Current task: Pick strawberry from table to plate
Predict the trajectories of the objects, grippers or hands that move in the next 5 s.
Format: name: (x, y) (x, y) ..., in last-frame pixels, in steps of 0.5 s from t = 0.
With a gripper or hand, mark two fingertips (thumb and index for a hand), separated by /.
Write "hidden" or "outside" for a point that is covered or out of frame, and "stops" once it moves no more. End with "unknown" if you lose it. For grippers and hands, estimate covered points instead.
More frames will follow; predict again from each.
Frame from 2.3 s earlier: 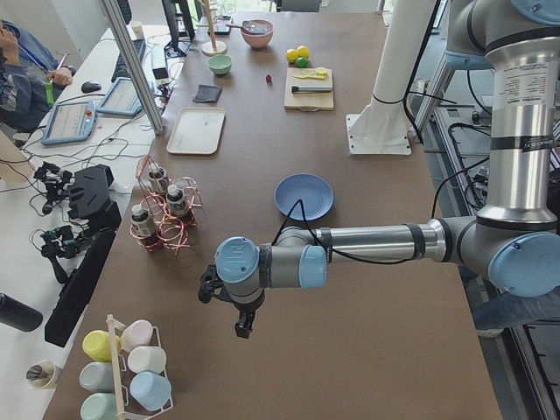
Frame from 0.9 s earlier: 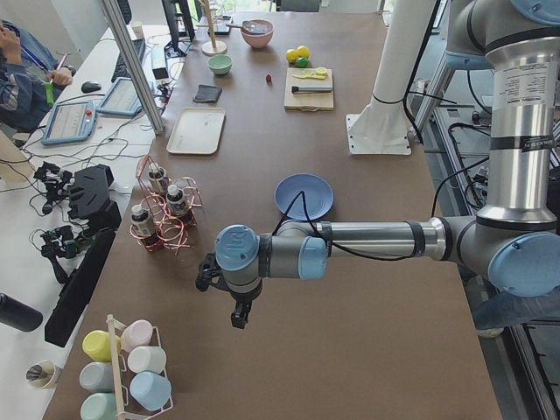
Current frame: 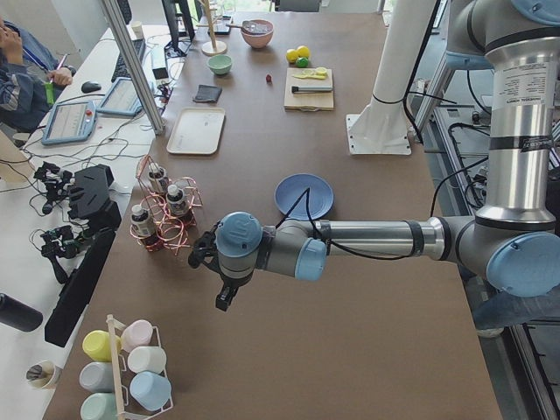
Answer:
blue plate: (304, 197) (304, 197) (304, 197) (304, 197) (304, 197) (304, 197) (304, 197) (304, 197) (304, 197) (304, 194) (300, 184)
robot's left gripper: (227, 302)/(243, 273) (217, 268)/(232, 240) (229, 237)/(241, 212) (256, 238)/(264, 213) (269, 241)/(276, 217) (280, 237)/(287, 214) (290, 233)/(295, 212) (293, 229)/(297, 214) (295, 225)/(297, 216) (294, 224)/(296, 218) (293, 212)/(293, 211)
robot's right gripper: (275, 13)/(273, 5) (272, 13)/(268, 5) (271, 15)/(267, 8) (268, 17)/(266, 11) (267, 22)/(267, 17) (269, 26)/(268, 20) stops

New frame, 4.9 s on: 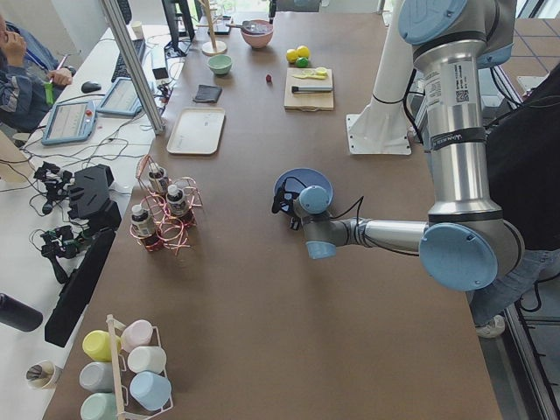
blue plate: (304, 191) (289, 167) (275, 144) (267, 130) stops
hand on the left: (8, 36)/(7, 31) (7, 35)/(5, 30) (6, 35)/(4, 29) (5, 34)/(3, 28) outside outside outside outside (59, 70)/(67, 77) stops
robot's left gripper: (294, 217)/(294, 216) (281, 189)/(281, 188) (267, 157)/(267, 156) (258, 145)/(258, 144) (260, 145)/(260, 144) (261, 148)/(264, 139) (249, 162)/(254, 144) (229, 204)/(240, 183) (216, 255)/(232, 232) (227, 284)/(240, 256) (228, 284)/(240, 255)
robot's right gripper: (270, 26)/(269, 20) (270, 26)/(269, 21) (270, 26)/(270, 21) (271, 27)/(270, 21) (271, 27)/(270, 22) (271, 28)/(270, 22) (269, 31)/(268, 25) (260, 45)/(261, 39) (257, 68)/(259, 61) (262, 81)/(264, 73) (264, 84)/(266, 75)

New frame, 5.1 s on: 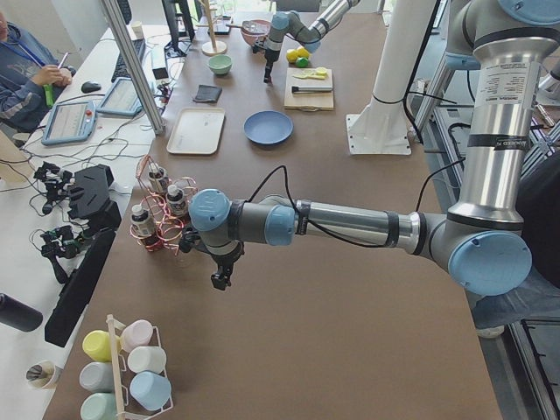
red strawberry: (269, 79) (266, 83) (264, 87) (262, 100) (262, 111) (264, 118) (266, 124) stops
hand on the left: (56, 68)/(63, 75) (35, 54)/(38, 55) (13, 39)/(13, 35) (12, 37)/(18, 37) (23, 45)/(32, 49) (36, 57)/(44, 62) (49, 69)/(56, 76) (53, 73)/(59, 80) (53, 73)/(59, 80) (50, 74)/(57, 81) (46, 76)/(54, 83)
robot's left gripper: (228, 284)/(240, 255) (227, 282)/(240, 254) (227, 281)/(240, 253) (230, 285)/(243, 256) (234, 287)/(246, 258) (235, 288)/(247, 259) (235, 288)/(247, 260) (238, 291)/(250, 262) (241, 293)/(252, 264) (245, 302)/(256, 273) (249, 312)/(259, 282)
robot's right gripper: (264, 84)/(266, 76) (265, 83)/(265, 80) (261, 89)/(263, 86) (259, 103)/(262, 101) (261, 119)/(265, 116) (265, 125)/(269, 122) (263, 128)/(267, 126) (262, 129)/(268, 125) (258, 122)/(269, 114) (248, 95)/(258, 86) (250, 61)/(255, 50)

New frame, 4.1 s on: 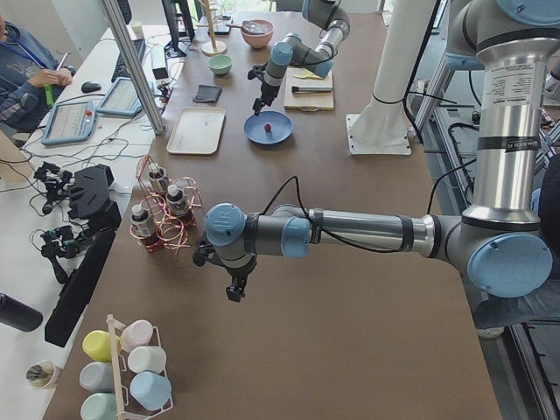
hand on the left: (53, 73)/(59, 80) (49, 75)/(56, 82) (45, 77)/(53, 84) (45, 80)/(53, 87) (50, 86)/(58, 91) (52, 89)/(60, 94) stops
robot's left gripper: (242, 295)/(253, 265) (246, 306)/(256, 276) (250, 313)/(260, 283) stops
robot's right gripper: (256, 116)/(267, 107) (247, 85)/(255, 75) (253, 52)/(256, 41) (265, 26)/(264, 16) (275, 13)/(273, 5) (282, 10)/(281, 2) stops

